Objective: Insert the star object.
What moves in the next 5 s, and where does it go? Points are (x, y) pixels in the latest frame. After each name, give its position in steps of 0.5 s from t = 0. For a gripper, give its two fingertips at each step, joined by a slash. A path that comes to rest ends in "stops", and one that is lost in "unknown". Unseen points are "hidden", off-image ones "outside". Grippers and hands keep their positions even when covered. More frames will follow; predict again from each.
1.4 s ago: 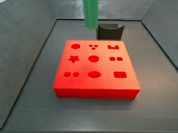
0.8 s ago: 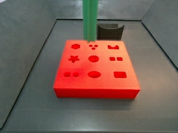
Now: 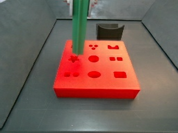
green star-shaped peg: (80, 26) (77, 18) (76, 16) (75, 20) (74, 26) (73, 29) (73, 31) (73, 35) (70, 37) (70, 38) (72, 47)
gripper: (87, 15)/(72, 15) (83, 1)/(67, 2) outside/(67, 1) (80, 2)/(67, 5) (78, 13)/(66, 16) (78, 18)/(65, 21) (77, 18)/(64, 21) (77, 23)/(63, 26) (76, 25)/(62, 27) (75, 27)/(61, 29) (78, 37)/(65, 39)

